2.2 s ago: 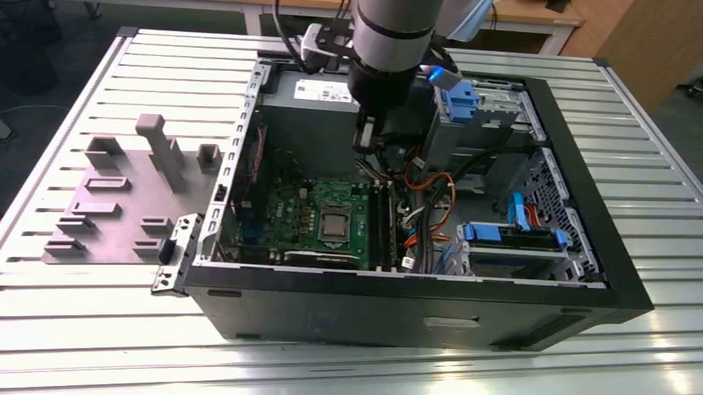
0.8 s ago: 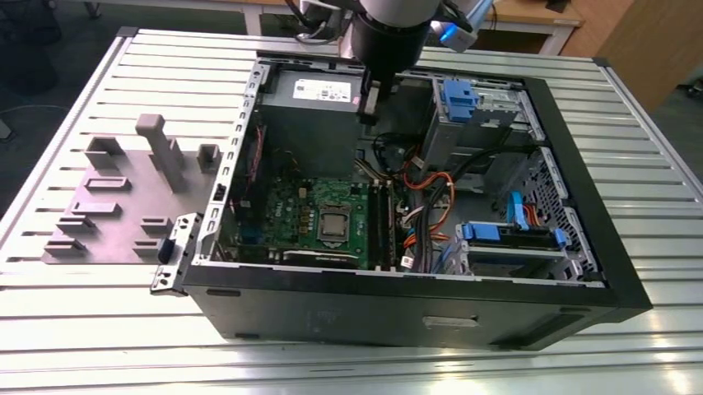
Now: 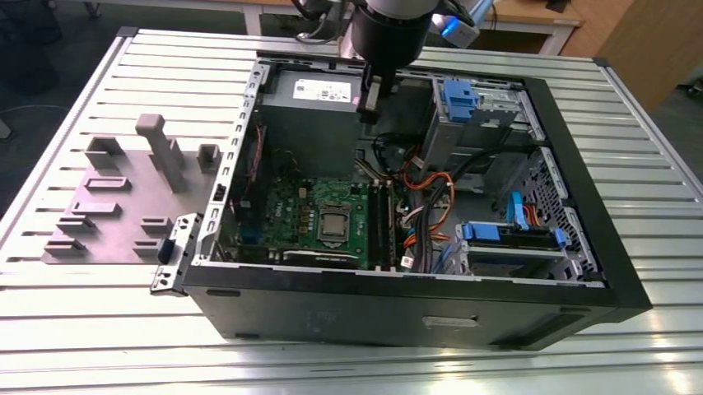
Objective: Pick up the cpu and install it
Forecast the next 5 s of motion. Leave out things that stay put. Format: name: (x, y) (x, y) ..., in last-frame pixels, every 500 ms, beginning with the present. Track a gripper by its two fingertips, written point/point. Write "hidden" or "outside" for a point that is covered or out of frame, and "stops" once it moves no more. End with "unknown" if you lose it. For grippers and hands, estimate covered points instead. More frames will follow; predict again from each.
gripper: (370, 120)/(369, 120) (370, 125)/(370, 125) (370, 125)/(370, 125) (370, 126)/(370, 126) (370, 126)/(370, 126) (370, 126)/(370, 126) (370, 128)/(370, 128) (371, 130)/(370, 131) stops

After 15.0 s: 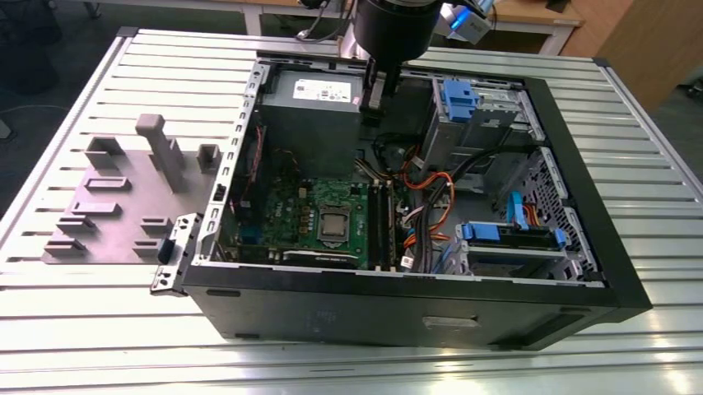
gripper: (373, 125)/(373, 125) (373, 125)/(373, 125) (374, 121)/(372, 129) (375, 115)/(370, 134) (376, 111)/(369, 137) (375, 116)/(370, 133) (373, 121)/(372, 128) (373, 124)/(373, 125) (371, 126)/(371, 127) (369, 131)/(369, 132) (368, 138)/(368, 138)

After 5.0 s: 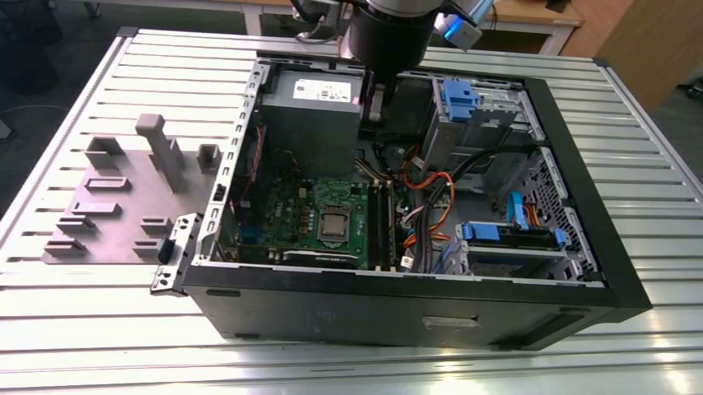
gripper: (368, 138)/(368, 138) (366, 143)/(366, 143) (366, 152)/(366, 153) (365, 162)/(365, 162) (365, 166)/(365, 167) (365, 174)/(365, 174) (365, 178)/(365, 178) (364, 181)/(364, 181) (364, 185)/(364, 185) (363, 190)/(363, 190) (363, 193)/(363, 194)

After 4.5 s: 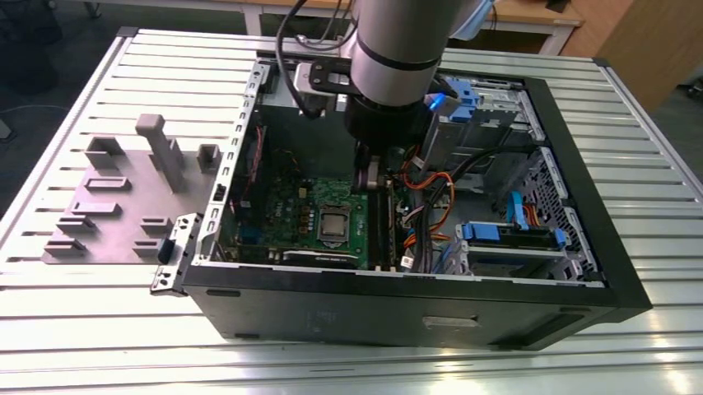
gripper: (363, 190)/(363, 190) (363, 193)/(363, 194) (362, 197)/(362, 198) (361, 200)/(361, 200) (360, 203)/(360, 203) (359, 206)/(359, 207) (358, 211)/(358, 211) (357, 216)/(357, 216) (357, 221)/(357, 221) stops

